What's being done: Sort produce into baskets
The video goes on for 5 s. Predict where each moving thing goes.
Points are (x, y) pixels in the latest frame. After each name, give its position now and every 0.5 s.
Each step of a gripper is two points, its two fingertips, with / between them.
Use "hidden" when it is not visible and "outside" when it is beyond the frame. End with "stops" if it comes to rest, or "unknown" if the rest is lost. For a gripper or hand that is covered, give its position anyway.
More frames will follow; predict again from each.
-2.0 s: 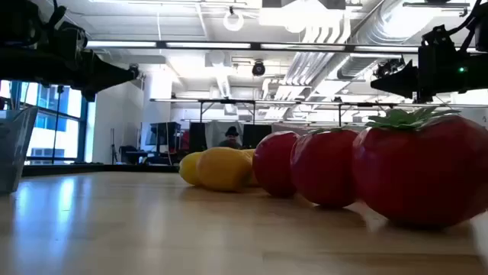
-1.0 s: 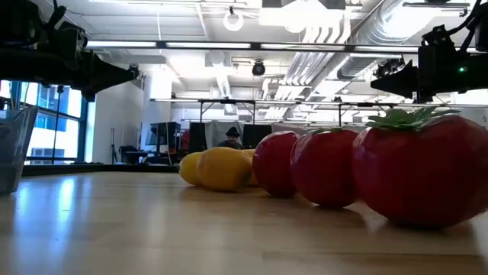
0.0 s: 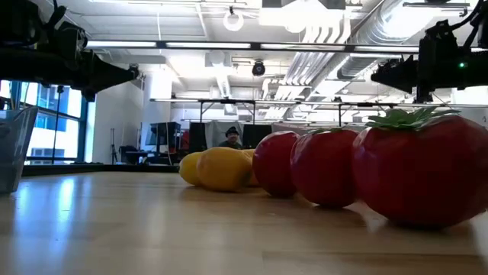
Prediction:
robot's left gripper: (134, 77)/(134, 77) (134, 77)/(134, 77) (134, 77)/(134, 77) (134, 76)/(134, 76) (133, 54)/(133, 54) (133, 55)/(133, 55) (134, 65)/(134, 65) (134, 69)/(134, 69) (134, 69)/(134, 69) (134, 72)/(134, 72) (134, 77)/(134, 77)
robot's right gripper: (371, 78)/(371, 78) (371, 73)/(371, 73) (371, 60)/(371, 60) (347, 35)/(346, 54) (300, 78)/(312, 97) (284, 124)/(312, 136) (270, 158)/(304, 159) (274, 162)/(306, 162) (273, 174)/(302, 174) (306, 158)/(321, 157) (409, 19)/(426, 26)

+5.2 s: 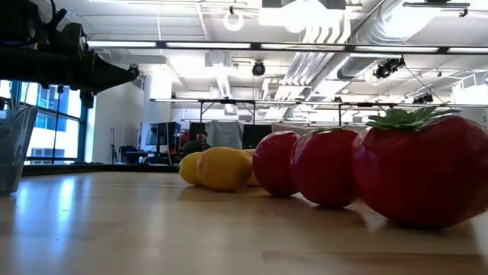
robot's left gripper: (134, 78)/(134, 78) (133, 84)/(133, 84) (134, 88)/(134, 88) (136, 98)/(136, 98) (134, 80)/(134, 80) (134, 79)/(134, 79) (135, 83)/(135, 83) (132, 93)/(132, 93) (130, 108)/(130, 108) stops
robot's right gripper: outside outside outside outside outside (316, 58)/(341, 91) (217, 118)/(245, 133) (237, 115)/(262, 124) (238, 106)/(259, 116) (209, 142)/(241, 151) (209, 174)/(237, 179)

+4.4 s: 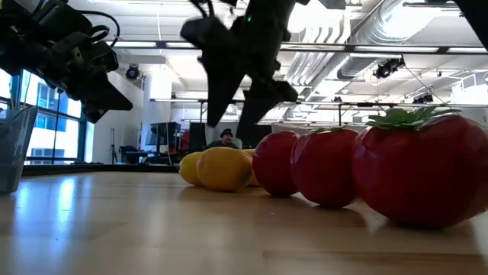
red apple: (283, 163) (283, 163) (283, 163) (283, 163) (283, 163) (283, 163) (283, 163) (283, 163) (283, 163) (283, 163) (294, 164)
robot's left gripper: (131, 108)/(131, 108) (131, 108)/(131, 108) (132, 108)/(132, 108) (133, 107)/(133, 107) (136, 111)/(136, 111) (154, 87)/(154, 87) (190, 62)/(190, 62) (244, 41)/(244, 36) (281, 81)/(272, 67) (295, 116)/(267, 126) (304, 145)/(275, 162)
robot's right gripper: (212, 131)/(239, 141) (209, 174)/(241, 177) (192, 107)/(214, 122) outside outside outside outside outside outside outside outside

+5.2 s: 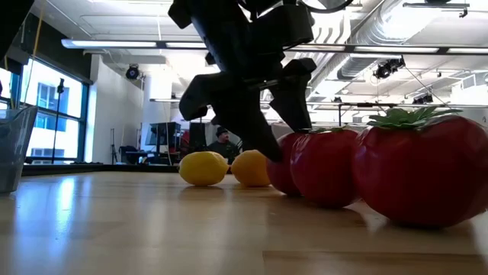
red apple: (297, 164) (298, 164) (297, 164) (295, 161) (296, 164) (298, 165) (294, 164) (282, 150) (297, 57) (309, 2) (305, 0)
robot's left gripper: (306, 149)/(278, 166) (302, 151)/(281, 165) (302, 148)/(279, 162) (298, 139)/(275, 151) (302, 149)/(281, 161) (297, 166)/(277, 176) (287, 164)/(273, 170) (281, 139)/(274, 133) (289, 68)/(285, 42) (303, 11)/outside outside
robot's right gripper: outside outside outside outside outside outside outside outside outside/(369, 17) outside outside

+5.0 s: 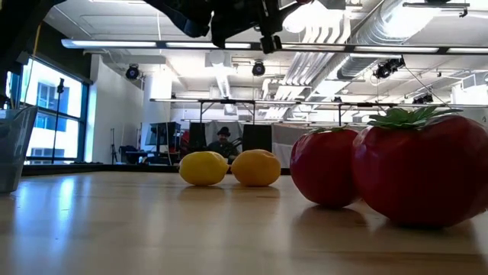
red apple: (305, 0) (307, 0) (318, 52) (329, 105) hidden hidden hidden hidden hidden hidden hidden
robot's left gripper: outside outside (286, 23)/(282, 3) (274, 44)/(275, 30) (273, 59)/(277, 46) (264, 84)/(270, 75) (257, 101)/(263, 91) (222, 81)/(225, 68) (200, 79)/(202, 65) stops
robot's right gripper: outside outside (296, 24)/(310, 28) (315, 105)/(325, 106) (337, 140)/(350, 140) (338, 152)/(354, 154) (338, 153)/(361, 156) (327, 114)/(346, 120) (355, 48)/(369, 75) (415, 38)/(423, 79) (412, 115)/(397, 125)

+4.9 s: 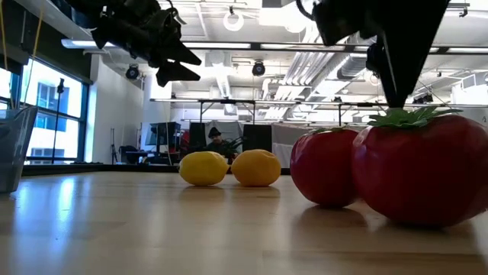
round red fruit: hidden hidden hidden (341, 102) (348, 117) hidden hidden hidden hidden hidden hidden
robot's left gripper: (200, 78)/(201, 64) (199, 80)/(200, 66) (199, 80)/(200, 67) (199, 80)/(201, 66) (198, 83)/(202, 71) (196, 86)/(202, 75) (195, 86)/(201, 77) stops
robot's right gripper: (406, 100)/(397, 115) (427, 151)/(401, 151) (446, 176)/(424, 173) (332, 100)/(344, 108) (349, 125)/(364, 124) (355, 142)/(372, 142) (335, 152)/(353, 152) (330, 153)/(353, 154) (329, 150)/(352, 151) (314, 114)/(316, 114) (311, 95)/(312, 95)

